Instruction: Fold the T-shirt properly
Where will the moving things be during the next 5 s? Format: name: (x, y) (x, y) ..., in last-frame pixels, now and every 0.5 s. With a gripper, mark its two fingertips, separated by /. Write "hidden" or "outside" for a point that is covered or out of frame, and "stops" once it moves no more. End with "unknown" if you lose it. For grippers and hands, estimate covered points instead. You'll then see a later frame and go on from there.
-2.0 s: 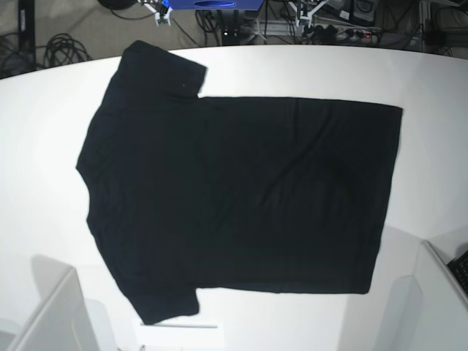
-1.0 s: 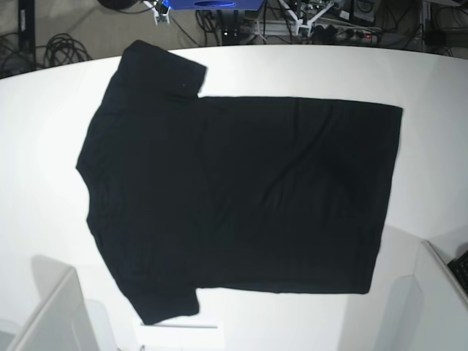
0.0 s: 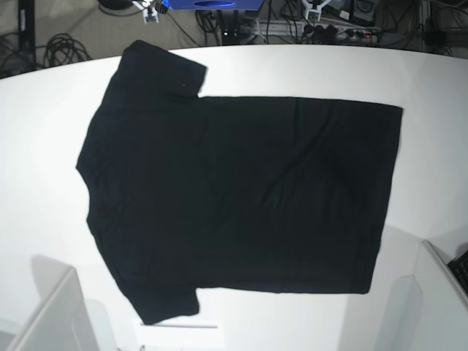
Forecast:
robot's left gripper: outside outside (340, 0)/(340, 0) (354, 15)/(354, 15) (374, 40)/(374, 40) (409, 76)/(408, 76) (433, 90)/(428, 92) (429, 100)/(405, 103) (420, 104)/(398, 110) (421, 108)/(400, 116) (416, 107)/(397, 118)
robot's right gripper: outside outside outside outside (80, 39)/(80, 39) (102, 103)/(94, 98) (110, 111)/(97, 101) (109, 103)/(96, 93) (119, 97)/(105, 88) (118, 92)/(113, 88) (117, 95)/(117, 95)

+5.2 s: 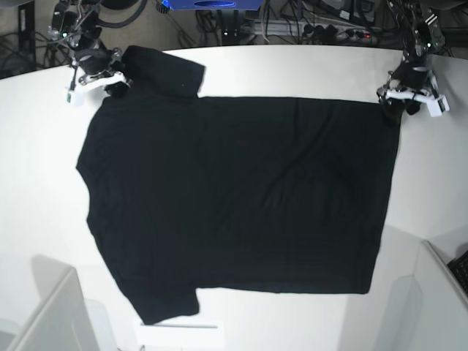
black T-shirt: (231, 188) (231, 188) (233, 181) (236, 172) (238, 173) (238, 184) (241, 198) (241, 207) (241, 211) stops
robot's left gripper: (407, 116)/(389, 126) (393, 122)/(387, 126) (392, 110)/(392, 110) (401, 98)/(401, 98) (400, 103)/(400, 103) (403, 131)/(402, 131) (402, 148)/(401, 148) (401, 157)/(400, 157) (407, 174)/(407, 175) (399, 180)/(398, 181) (400, 183)/(398, 185)
robot's right gripper: (117, 95)/(117, 95) (117, 95)/(117, 94) (114, 88)/(113, 87) (112, 83)/(111, 83) (110, 101)/(109, 101) (114, 145)/(114, 145) (116, 173)/(116, 173) (115, 199)/(115, 199) (118, 208)/(118, 208) (119, 216)/(119, 215) (117, 216)/(112, 211)

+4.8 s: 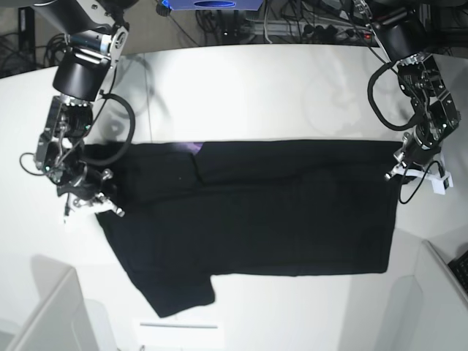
black T-shirt: (241, 212) (241, 212) (241, 212) (241, 212) (241, 212) (241, 212) (239, 211) (239, 187) (239, 162) (240, 146) (242, 142)
robot's left gripper: (399, 184)/(398, 184) (417, 177)/(397, 194) (438, 131)/(417, 146) (431, 116)/(412, 132) (422, 133)/(405, 151) (398, 157)/(390, 166) (392, 160)/(391, 161) (397, 140)/(395, 140) (402, 108)/(401, 108) (401, 87)/(400, 88) (401, 88)/(400, 88)
robot's right gripper: (116, 214)/(116, 214) (101, 219)/(92, 207) (97, 160)/(89, 141) (100, 164)/(93, 145) (98, 167)/(91, 148) (98, 167)/(91, 148) (89, 155)/(88, 154) (78, 138)/(78, 136) (80, 107)/(79, 105) (80, 84)/(80, 83) (84, 82)/(83, 81)

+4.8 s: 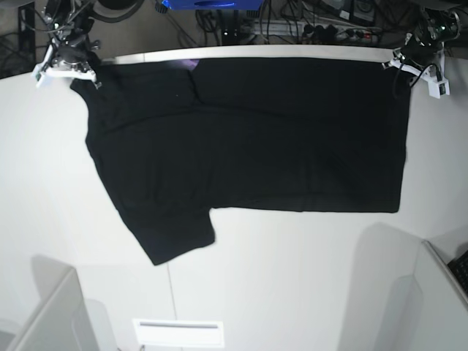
robot's left gripper: (400, 83)/(399, 84) (428, 77)/(407, 86) (453, 101)/(422, 115) (421, 122)/(420, 123) (422, 120)/(421, 120) (421, 120)/(421, 120) (427, 123)/(417, 126) (437, 183)/(408, 192) (412, 204)/(385, 214) (399, 212)/(380, 218) (390, 210)/(389, 210)
robot's right gripper: (80, 84)/(80, 83) (88, 89)/(78, 74) (61, 122)/(52, 105) (92, 212)/(79, 198) (131, 246)/(110, 233) (153, 235)/(134, 230) (136, 231)/(135, 231) stops

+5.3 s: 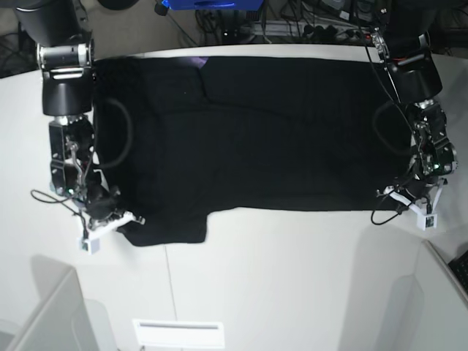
black T-shirt: (244, 139) (247, 135) (246, 116) (246, 108) (246, 104) (246, 103) (246, 102) (246, 102) (245, 107) (244, 115) (243, 140)
robot's left gripper: (397, 211)/(396, 211) (400, 195)/(399, 195) (414, 164)/(413, 164) (413, 154)/(412, 154) (409, 137)/(408, 137) (408, 126)/(406, 126) (406, 121)/(405, 121) (411, 117)/(401, 117) (407, 120)/(407, 120) (391, 118)/(391, 118) (403, 146)/(402, 146)
robot's right gripper: (125, 235)/(124, 235) (113, 219)/(113, 219) (94, 186)/(93, 185) (94, 153)/(94, 153) (89, 131)/(88, 131) (92, 113)/(92, 112) (97, 108)/(97, 108) (101, 107)/(92, 100) (112, 111)/(112, 111) (121, 116)/(121, 116) (112, 158)/(112, 158)

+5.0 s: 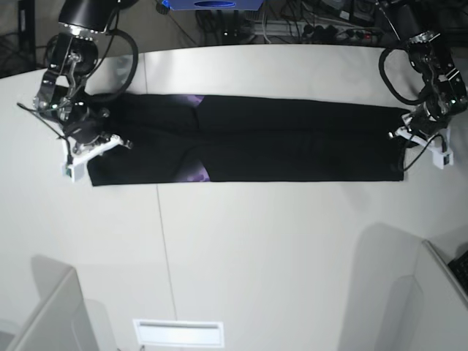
black T-shirt: (243, 140) (243, 140) (243, 140) (243, 140) (254, 140) (266, 140) (254, 141) (242, 141) (235, 142) stops
robot's left gripper: (403, 146)/(402, 146) (441, 136)/(437, 138) (426, 134)/(395, 144) (407, 153)/(378, 163) (402, 152)/(400, 153) (422, 152)/(420, 152) (375, 149)/(372, 149) (315, 158)/(312, 158) (280, 156)/(277, 156) (280, 156)/(277, 155) (286, 156)/(270, 155)
robot's right gripper: (112, 158)/(112, 158) (116, 153)/(116, 153) (117, 150)/(116, 150) (117, 146)/(117, 146) (117, 146)/(117, 146) (130, 148)/(130, 148) (124, 144)/(124, 144) (121, 142)/(121, 142) stops

